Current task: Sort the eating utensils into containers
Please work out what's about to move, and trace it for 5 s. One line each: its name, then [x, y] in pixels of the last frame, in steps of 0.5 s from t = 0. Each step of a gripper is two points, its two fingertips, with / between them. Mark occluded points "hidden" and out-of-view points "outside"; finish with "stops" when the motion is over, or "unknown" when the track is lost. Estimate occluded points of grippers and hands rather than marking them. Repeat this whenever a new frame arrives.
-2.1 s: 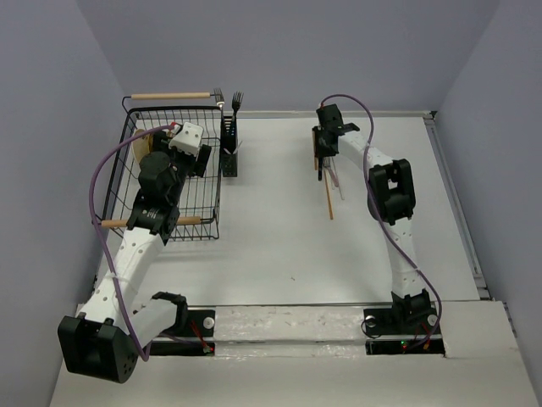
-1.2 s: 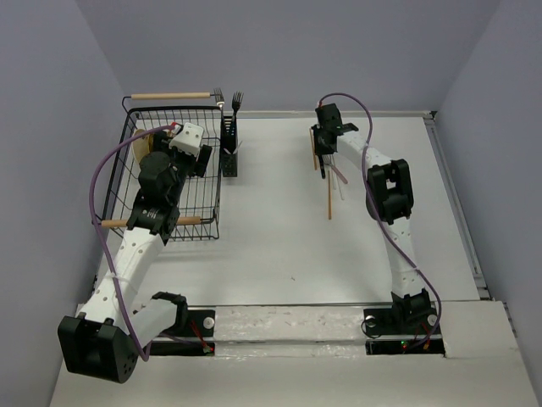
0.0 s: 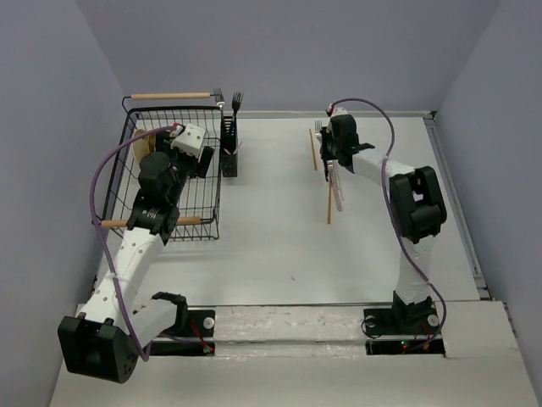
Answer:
dark-handled fork: [323, 151] [294, 125] [276, 130] [263, 136] [259, 140] [257, 132] [240, 106] [226, 87] [230, 105] [232, 116] [232, 117]
robot's left gripper: [177, 137]/[205, 148] [218, 119]/[240, 135] [242, 123]/[262, 140] [250, 124]/[268, 140] [263, 131]/[265, 133] [264, 128]/[264, 128] [226, 46]/[226, 46] [232, 79]/[232, 79] [238, 101]/[238, 101] [227, 104]/[238, 107] [213, 87]/[229, 91]
robot's right gripper: [322, 150]/[324, 150] [295, 125]/[298, 124] [272, 135]/[275, 133] [263, 142]/[266, 140] [258, 146]/[260, 144] [256, 144]/[266, 136] [258, 145]/[278, 131] [265, 157]/[285, 145] [269, 161]/[289, 149] [273, 161]/[294, 150] [334, 155]/[346, 155]

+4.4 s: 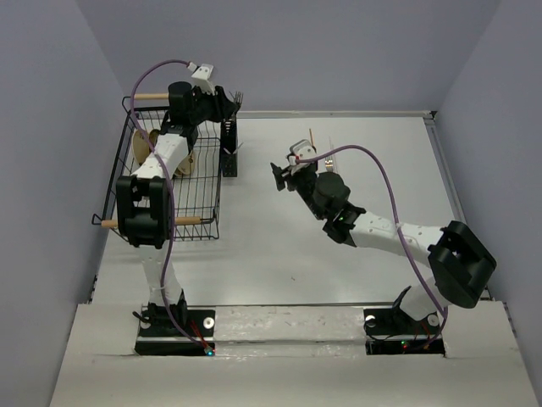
pink-handled fork: [335, 182] [335, 182] [335, 182] [335, 182] [335, 182] [335, 182] [329, 176] [300, 145] [273, 137] [263, 139] [263, 138]
robot's left gripper: [228, 103]/[238, 105] [216, 92]/[231, 96] [197, 87]/[219, 98] [195, 108]/[218, 121] [196, 108]/[218, 121] [198, 108]/[220, 122] [203, 112]/[223, 124] [238, 126]/[253, 140] [260, 139]/[276, 156] [262, 140]/[275, 152] [272, 146]/[274, 148]
robot's right gripper: [272, 161]/[292, 149] [324, 153]/[339, 152] [329, 190]/[336, 190] [332, 192]/[340, 192] [337, 192]/[344, 192] [337, 196]/[342, 195] [333, 196]/[336, 196] [313, 157]/[315, 157] [278, 154]/[281, 153] [266, 160]/[269, 158] [266, 160]/[269, 159]

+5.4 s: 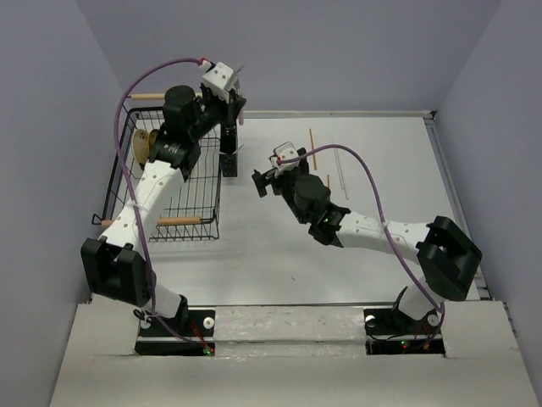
pink-handled fork: [240, 96] [229, 88] [229, 102] [229, 113] stops
longer orange chopstick: [329, 198] [329, 198] [329, 198] [329, 198] [329, 198] [329, 198] [327, 197] [299, 150] [247, 113] [220, 118] [221, 125]
robot's left gripper: [242, 96]/[244, 97] [228, 89]/[230, 89] [230, 99]/[232, 100] [223, 104]/[241, 112] [216, 95]/[236, 103] [169, 97]/[201, 111] [154, 149]/[186, 159] [150, 149]/[182, 158] [143, 150]/[176, 157] [147, 151]/[179, 159] [149, 151]/[181, 160]
robot's right gripper: [255, 168]/[283, 153] [268, 182]/[296, 168] [274, 183]/[301, 171] [277, 180]/[306, 168] [324, 164]/[340, 163] [321, 198]/[339, 197] [326, 194]/[326, 194] [322, 177]/[322, 177] [248, 110]/[248, 110] [219, 116]/[219, 116] [218, 122]/[218, 122]

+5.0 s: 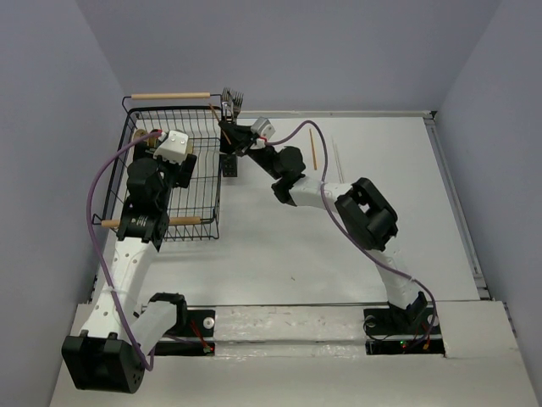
longer orange chopstick: [221, 125] [221, 118] [220, 109] [236, 102] [233, 110] [225, 121] [219, 125] [214, 126] [219, 117] [237, 101] [232, 120]
robot's right gripper: [219, 122]/[219, 122] [220, 119]/[220, 119] [219, 112]/[219, 112] [235, 98]/[235, 98] [235, 106]/[235, 106] [225, 119]/[225, 119] [223, 119]/[223, 119] [210, 129]/[210, 129] [217, 111]/[217, 111] [237, 99]/[237, 99] [231, 117]/[231, 117]

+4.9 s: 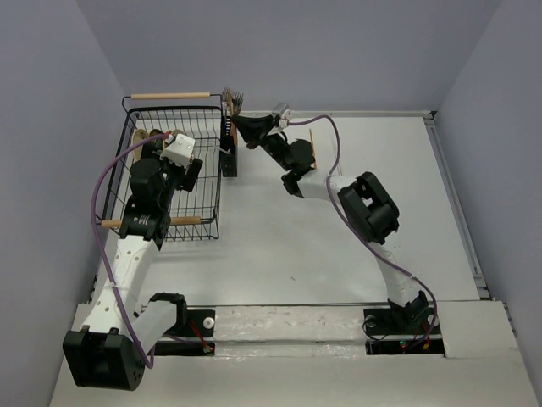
longer orange chopstick: [233, 120] [229, 123] [229, 134] [229, 145] [230, 153] stops
shorter orange chopstick: [313, 149] [313, 149] [313, 149] [313, 149] [313, 149] [313, 149] [313, 149] [316, 155] [321, 199] [322, 215] [301, 162]
robot's right gripper: [232, 116]/[232, 116] [228, 118]/[228, 118] [227, 125]/[228, 124] [227, 144]/[232, 137] [253, 110]/[263, 103] [302, 124]/[320, 124] [306, 142]/[320, 140] [316, 152]/[316, 152] [319, 215]/[323, 214] [320, 213]/[320, 213] [308, 161]/[308, 161]

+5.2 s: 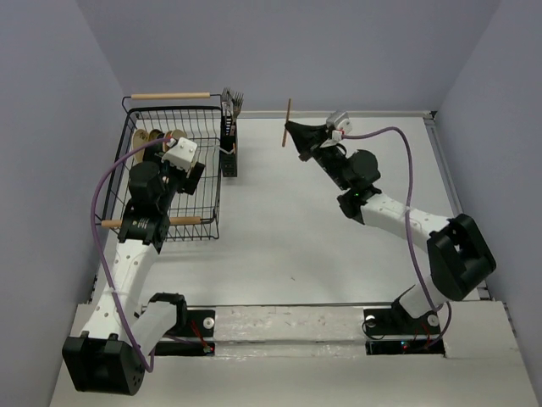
shorter orange chopstick: [286, 122] [245, 121] [220, 124] [220, 130] [220, 131] [224, 140] [230, 153] stops
robot's right gripper: [284, 122]/[284, 122] [224, 114]/[224, 114] [219, 124]/[219, 124] [220, 130]/[220, 130] [218, 128]/[218, 128] [218, 128]/[220, 126] [218, 131]/[221, 126] [221, 109]/[231, 98] [355, 100]/[364, 100] [341, 149]/[346, 149] [339, 160]/[343, 160]

